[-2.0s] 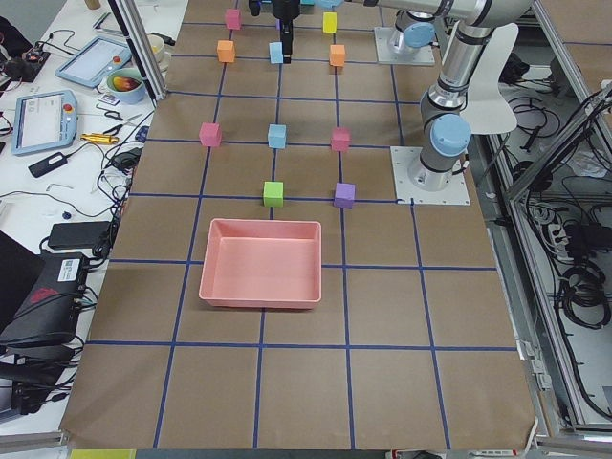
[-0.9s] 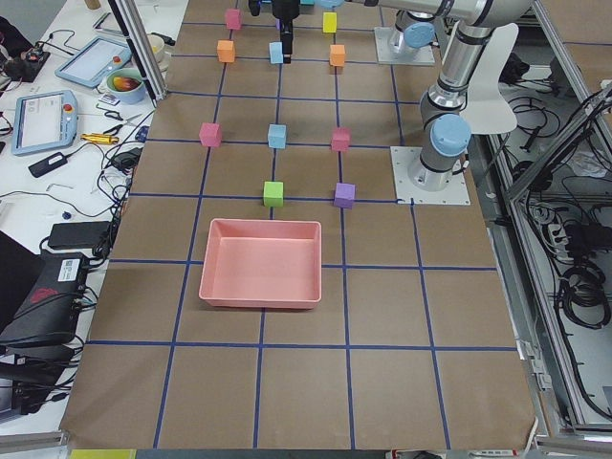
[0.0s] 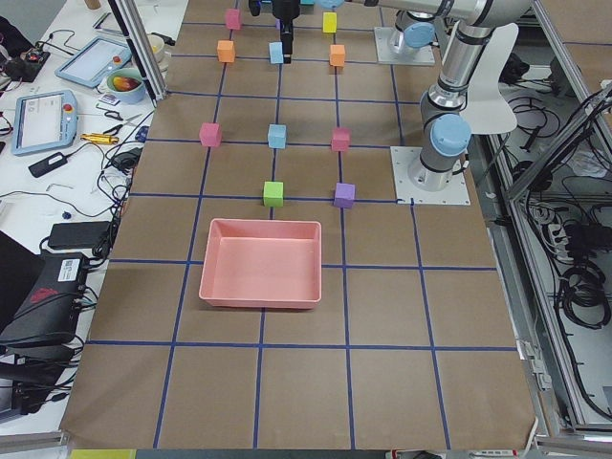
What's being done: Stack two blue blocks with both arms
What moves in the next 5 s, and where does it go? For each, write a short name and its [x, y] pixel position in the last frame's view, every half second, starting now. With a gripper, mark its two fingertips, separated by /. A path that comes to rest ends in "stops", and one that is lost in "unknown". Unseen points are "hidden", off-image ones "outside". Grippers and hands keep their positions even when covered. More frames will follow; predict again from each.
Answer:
light blue block: [276, 53] [276, 53] [276, 53] [276, 53] [276, 53] [277, 54] [277, 55] [284, 65] [294, 79] [301, 90] [302, 92]
left gripper: outside outside [272, 32]/[272, 23] [273, 43]/[273, 34] [275, 55]/[275, 45] [276, 59]/[276, 50] [277, 59]/[277, 51] [284, 69]/[284, 61] [294, 83]/[294, 76] [301, 94]/[301, 86] [302, 96]/[302, 88]

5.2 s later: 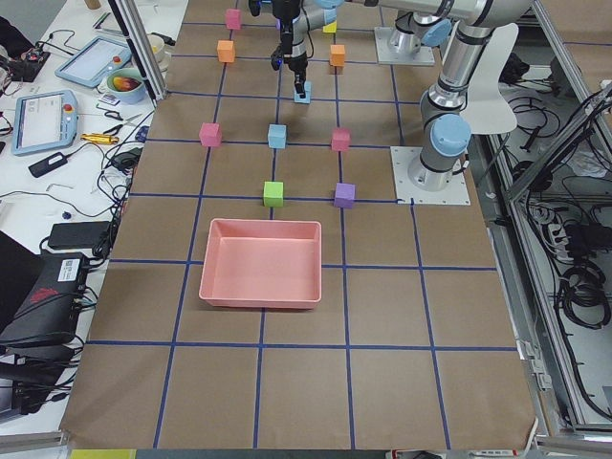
light blue block: [276, 136] [276, 136] [276, 136] [276, 135] [276, 133] [276, 130] [278, 123] [290, 102] [301, 80] stops
left gripper: [302, 98]/[302, 89] [295, 70]/[295, 62] [288, 43]/[288, 35] [282, 18]/[282, 11] outside outside outside outside outside outside outside
right gripper: [287, 63]/[287, 54] [281, 84]/[282, 74] [276, 105]/[276, 95] [271, 125]/[272, 114] [272, 128]/[273, 118] [274, 131]/[274, 121] [278, 128]/[278, 120] [291, 107]/[290, 98] [303, 86]/[302, 77] stops

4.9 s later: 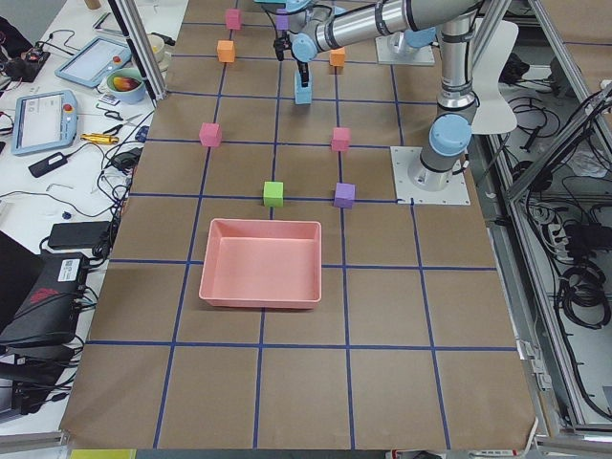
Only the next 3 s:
right gripper: [305, 86]/[304, 77] [303, 71]/[303, 62] [302, 56]/[301, 46] [300, 43]/[300, 33] [294, 51]/[294, 41] [288, 59]/[288, 49] [283, 65]/[283, 55]

